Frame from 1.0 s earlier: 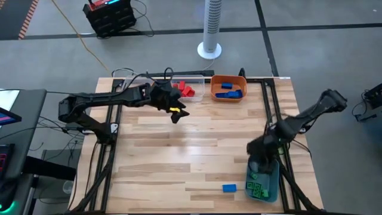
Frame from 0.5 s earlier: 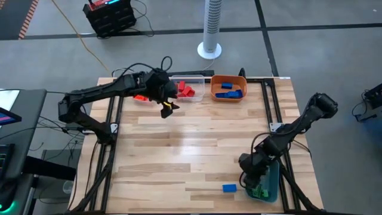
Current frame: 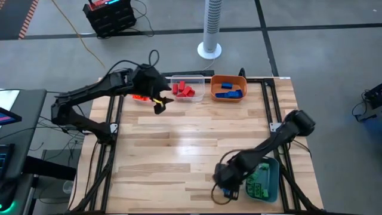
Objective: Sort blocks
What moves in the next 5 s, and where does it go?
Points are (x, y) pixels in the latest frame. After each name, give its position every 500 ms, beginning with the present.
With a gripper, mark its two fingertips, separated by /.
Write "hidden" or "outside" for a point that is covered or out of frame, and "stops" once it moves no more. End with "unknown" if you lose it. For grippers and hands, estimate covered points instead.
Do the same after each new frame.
blue block: (229, 188) hidden hidden hidden hidden hidden (220, 89) (216, 90) stops
robot's left gripper: (171, 90)/(174, 100) (162, 89)/(164, 100) (157, 90)/(159, 100) (156, 89)/(159, 99) (154, 87)/(157, 98) (151, 89)/(155, 98) (144, 96)/(149, 102) (144, 100)/(147, 104) (141, 102)/(144, 104) stops
robot's right gripper: (231, 189)/(233, 180) (228, 192)/(229, 182) (230, 193)/(230, 183) (228, 188)/(228, 183) (222, 155)/(222, 152) (224, 103)/(226, 101) (219, 92)/(225, 88) (229, 81)/(235, 78) (237, 97)/(240, 95) (246, 103)/(247, 101) (246, 108)/(246, 107)

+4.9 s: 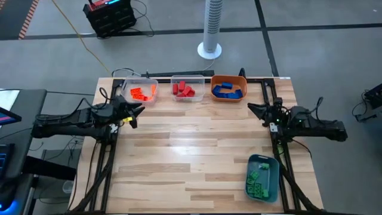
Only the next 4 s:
robot's left gripper: (143, 103)/(145, 106) (142, 101)/(145, 104) (154, 113)/(155, 118) (147, 111)/(149, 115) stops
robot's right gripper: (248, 106)/(248, 104) (241, 112)/(241, 111) (242, 111)/(242, 111) (240, 115)/(241, 114) (240, 115)/(241, 114) (240, 126)/(240, 125) stops

